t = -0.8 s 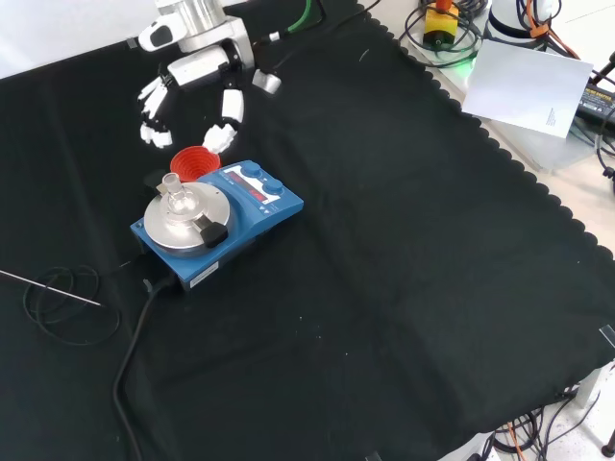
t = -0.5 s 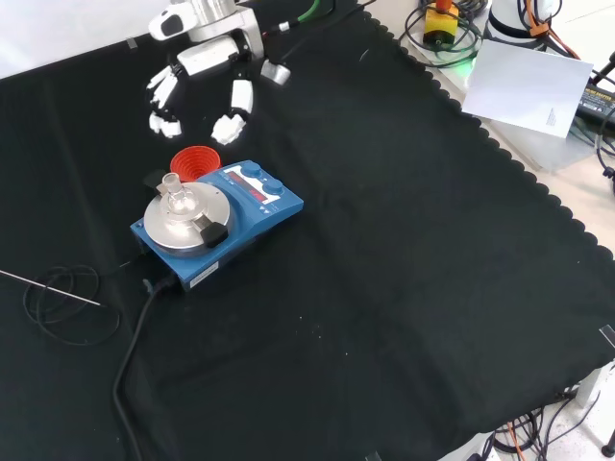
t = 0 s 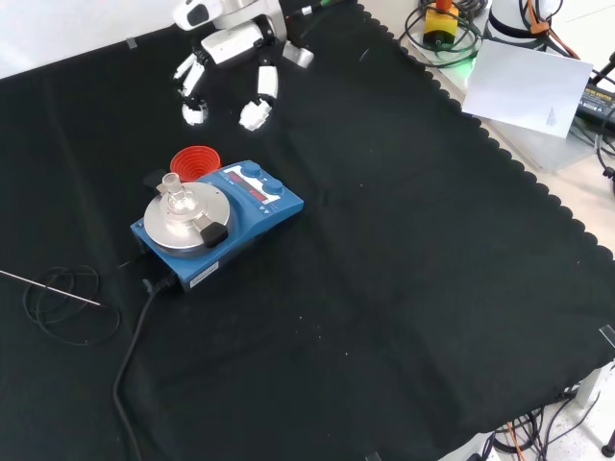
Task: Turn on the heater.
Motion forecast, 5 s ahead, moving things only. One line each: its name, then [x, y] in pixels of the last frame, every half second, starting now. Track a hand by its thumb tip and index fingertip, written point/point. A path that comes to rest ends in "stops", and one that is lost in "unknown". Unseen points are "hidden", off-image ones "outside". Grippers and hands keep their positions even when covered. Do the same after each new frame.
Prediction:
white five-fingered robot hand: [248, 125]/[195, 120] [285, 123]/[224, 128] [299, 128]/[243, 141] [309, 132]/[259, 153] [309, 135]/[264, 162] [309, 138]/[269, 172] [308, 143]/[270, 179] [307, 142]/[268, 179] [306, 143]/[267, 180] stops

